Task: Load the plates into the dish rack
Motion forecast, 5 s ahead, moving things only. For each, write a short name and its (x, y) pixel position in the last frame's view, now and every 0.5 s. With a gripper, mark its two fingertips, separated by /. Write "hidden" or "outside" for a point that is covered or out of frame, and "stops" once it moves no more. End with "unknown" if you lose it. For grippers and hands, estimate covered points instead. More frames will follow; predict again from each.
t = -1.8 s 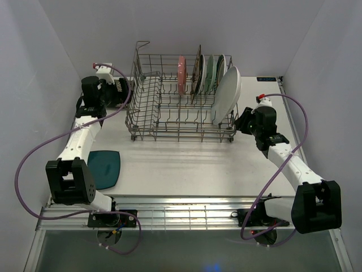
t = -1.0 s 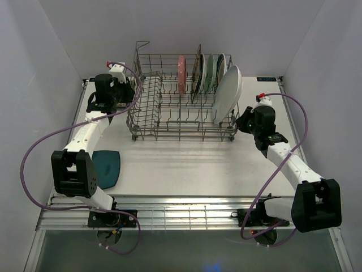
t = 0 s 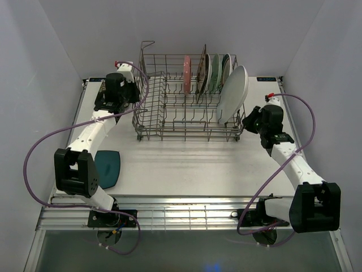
robot's left gripper: (138, 92)/(140, 92) (140, 89)/(142, 89) (140, 91)/(148, 92) (134, 89)/(151, 91) (125, 82)/(143, 85) (112, 84)/(131, 86) (98, 101)/(116, 103) (94, 109)/(113, 113) (99, 113)/(115, 123) (107, 118)/(116, 132) (106, 109)/(113, 123)
robot's right gripper: (245, 120)/(246, 121) (246, 118)/(248, 119) (248, 115)/(250, 116) (251, 110)/(260, 114) (252, 107)/(268, 114) (251, 124)/(269, 131) (251, 136)/(268, 143) (248, 142)/(265, 148) (246, 143)/(262, 149) stops

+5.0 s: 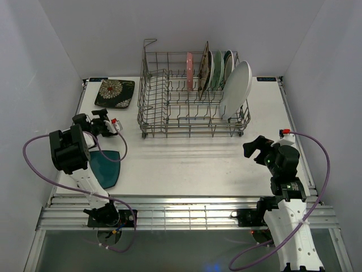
black floral square plate: (115, 94) (115, 94) (115, 94) (115, 93) (115, 92) (113, 92) (111, 93) (109, 88) (103, 78) (96, 65) (106, 53)
robot's left gripper: (106, 109)/(113, 123) (106, 102)/(112, 116) (110, 98)/(115, 111) (116, 99)/(119, 107) (119, 104)/(119, 105) (119, 105)/(119, 106) (117, 103)/(117, 104) (112, 97)/(113, 98) (106, 85)/(107, 86) (99, 69)/(100, 69) (106, 51)/(107, 52)

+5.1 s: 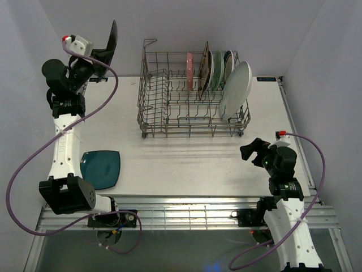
black floral square plate: (108, 51) (146, 51) (171, 57) (198, 81) (212, 89) (220, 89) (222, 87) (222, 88) (220, 90) (218, 91) (215, 93)
robot's left gripper: (111, 50)/(112, 50) (149, 47)/(150, 48) (177, 48)/(178, 49) (211, 70)/(212, 71) (217, 76)/(218, 77) (227, 70)/(228, 70) (227, 63)/(228, 63) (233, 73)/(234, 73) (227, 72)/(228, 72) (221, 75)/(221, 75) (218, 75)/(218, 75)

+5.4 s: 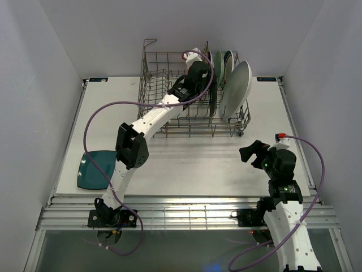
robot's left gripper: (213, 77)/(214, 76) (212, 78)/(212, 78) (211, 79)/(213, 78) (212, 74)/(218, 72) (207, 75)/(219, 71) (198, 72)/(214, 72) (174, 73)/(192, 83) (131, 89)/(154, 100) (110, 109)/(135, 114) (103, 115)/(128, 119) (105, 119)/(129, 124)
robot's right gripper: (240, 149)/(256, 153) (240, 149)/(256, 154) (240, 149)/(256, 153) (240, 149)/(256, 153) (240, 149)/(256, 153) (240, 149)/(256, 153) (239, 149)/(255, 153) (235, 151)/(249, 154) (224, 163)/(236, 164) (198, 173)/(210, 171) (167, 168)/(179, 165)

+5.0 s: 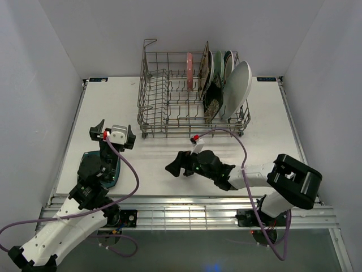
teal square plate: (100, 169) (100, 169) (100, 169) (100, 169) (100, 169) (100, 169) (100, 169) (103, 170) (107, 172) (109, 171) (110, 169)
robot's left gripper: (105, 119)/(129, 124) (104, 116)/(126, 122) (78, 120)/(99, 122) (72, 140)/(91, 139) (76, 154)/(91, 151) (77, 159)/(90, 157) (82, 159)/(90, 157) (89, 160)/(91, 160) (91, 160)/(93, 160) (91, 156)/(93, 155) (93, 152)/(94, 152)
robot's right gripper: (165, 167)/(177, 164) (154, 165)/(165, 162) (147, 164)/(158, 159) (153, 170)/(164, 164) (151, 171)/(162, 165) (150, 171)/(160, 165) (148, 171)/(159, 165) (147, 171)/(158, 165) (146, 171)/(157, 164) stops

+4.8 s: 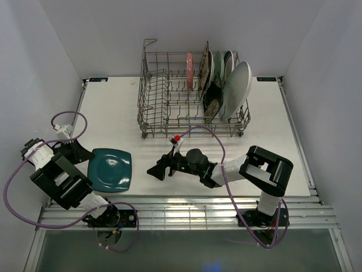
teal square plate: (110, 170) (111, 173) (113, 178) (113, 178) (113, 178) (113, 178) (112, 178) (113, 178) (117, 178) (126, 168) (130, 163)
robot's left gripper: (93, 154)/(94, 154) (95, 150)/(96, 150) (98, 148)/(98, 148) (92, 153)/(98, 152) (84, 157)/(95, 155) (80, 159)/(92, 157) (78, 159)/(90, 157) stops
robot's right gripper: (147, 171)/(156, 162) (147, 172)/(156, 162) (146, 173)/(155, 163) (139, 173)/(148, 166) (132, 179)/(141, 175) (125, 179)/(134, 177) (125, 179)/(130, 179) (130, 180)/(130, 180) (135, 178)/(135, 178) (143, 166)/(144, 166) (143, 157)/(144, 157)

